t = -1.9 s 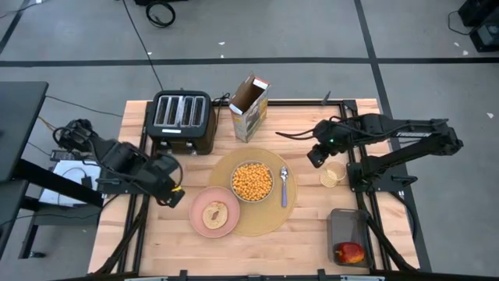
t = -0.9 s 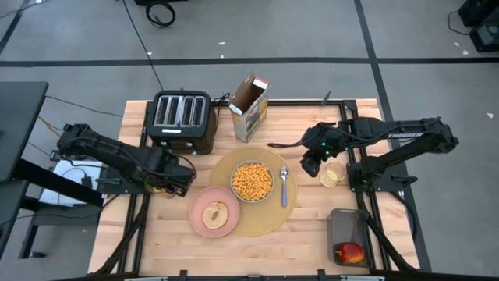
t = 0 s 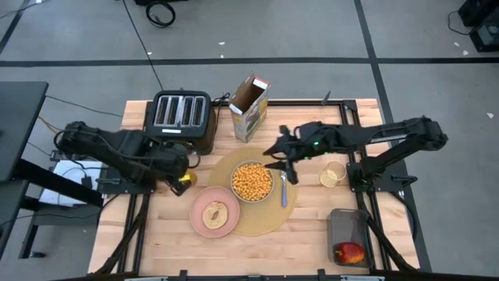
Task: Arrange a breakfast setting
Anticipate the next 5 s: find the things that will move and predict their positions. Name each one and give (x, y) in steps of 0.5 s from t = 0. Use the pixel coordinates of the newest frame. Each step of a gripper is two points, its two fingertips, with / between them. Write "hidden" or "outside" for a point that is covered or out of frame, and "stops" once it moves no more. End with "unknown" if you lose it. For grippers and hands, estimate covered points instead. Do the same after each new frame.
amber plastic cup: (182, 174) (204, 171) (210, 169) (211, 168) (211, 166) (239, 152) (267, 139) (274, 136) (270, 139) stops
robot's left gripper: (178, 180)/(179, 180) (193, 179)/(193, 180) (200, 179)/(200, 180) (203, 177)/(203, 178) (202, 172)/(201, 180) (191, 152)/(189, 165) (236, 139)/(238, 150) (249, 141)/(252, 150) (249, 145)/(253, 152) stops
robot's right gripper: (264, 167)/(263, 156) (230, 185)/(226, 164) (216, 188)/(212, 168) (213, 185)/(210, 168) (212, 186)/(209, 169) (235, 178)/(232, 162) (268, 150)/(265, 136) (270, 154)/(265, 140) (265, 157)/(260, 144) stops

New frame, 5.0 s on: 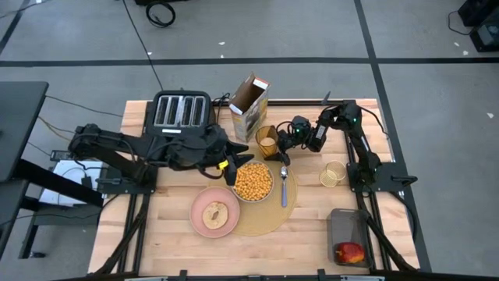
robot's left gripper: (249, 148)/(254, 155) (250, 148)/(254, 155) (247, 150)/(252, 157) (235, 149)/(239, 157) (235, 152)/(238, 160) (234, 152)/(238, 160) (234, 153)/(238, 160) (234, 154)/(237, 161) (233, 156)/(236, 164) (237, 167)/(239, 176) (237, 188)/(236, 199)
robot's right gripper: (263, 159)/(258, 146) (263, 160)/(258, 146) (266, 160)/(261, 144) (273, 159)/(269, 144) (270, 162)/(267, 145) (270, 161)/(267, 144) (274, 161)/(272, 145) (282, 159)/(281, 143) (297, 151)/(299, 134) (304, 178)/(306, 160) (346, 254)/(346, 233)

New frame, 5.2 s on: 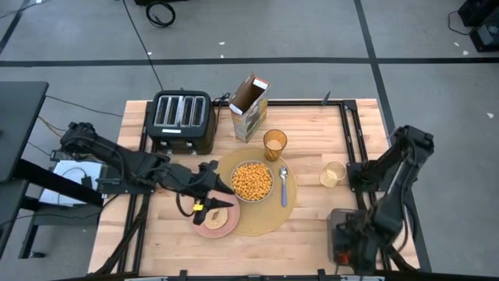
red apple: (349, 252) (349, 252) (349, 252) (352, 252) (355, 252) (335, 235) (286, 198) (263, 180) (258, 176) (256, 175) (252, 175)
robot's left gripper: (236, 194)/(234, 205) (237, 193)/(235, 204) (237, 190)/(237, 201) (237, 190)/(237, 201) (238, 190)/(237, 200) (241, 185)/(240, 197) (251, 175)/(249, 194) (262, 171)/(262, 183) (263, 172)/(263, 178) (260, 170)/(260, 172) (259, 171)/(260, 172)
robot's right gripper: (354, 265)/(351, 241) (358, 265)/(356, 241) (358, 263)/(354, 240) (353, 256)/(349, 234) (351, 253)/(346, 235) (357, 251)/(352, 230) (276, 208)/(277, 188) (255, 193)/(256, 172) (248, 187)/(251, 166) (247, 186)/(250, 164) (250, 186)/(252, 160)

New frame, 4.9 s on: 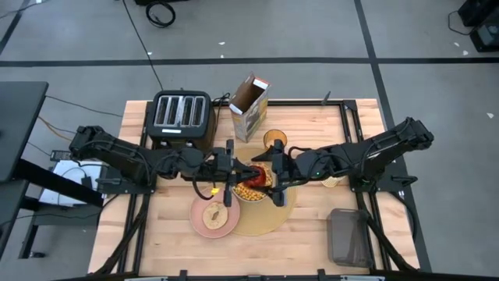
red apple: (254, 176) (243, 169) (239, 162) (232, 153) (225, 151) (226, 156) (225, 160) stops
robot's left gripper: (260, 172)/(260, 173) (251, 162)/(251, 164) (248, 148)/(248, 149) (237, 143)/(238, 144) (230, 141)/(230, 141) (230, 148)/(230, 148) (231, 152)/(231, 153) (230, 152)/(231, 154) (229, 151)/(232, 155) (227, 149)/(231, 155) (226, 147)/(229, 154)
robot's right gripper: (248, 186)/(250, 160) (262, 181)/(264, 155) (268, 185)/(270, 160) (268, 182)/(271, 159) (262, 186)/(268, 166) (246, 205)/(251, 185) (245, 206)/(249, 187) (245, 206)/(249, 186) (245, 211)/(249, 192) (246, 214)/(249, 194) (244, 204)/(248, 184)

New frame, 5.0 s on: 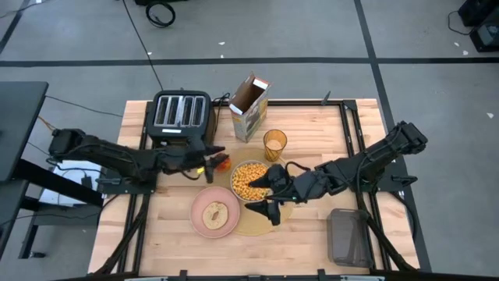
robot's left gripper: (226, 147)/(229, 154) (217, 165)/(217, 168) (213, 155)/(212, 157) (204, 172)/(203, 175) (179, 168)/(178, 171) (170, 167)/(169, 170) (186, 168)/(186, 171) (189, 164)/(189, 166) stops
robot's right gripper: (244, 204)/(248, 184) (254, 168)/(254, 161) (285, 160)/(284, 156) (308, 161)/(308, 157) (313, 162)/(313, 158) (311, 162)/(311, 158) (311, 161)/(311, 157) (311, 166)/(311, 161) (309, 162)/(309, 158) stops

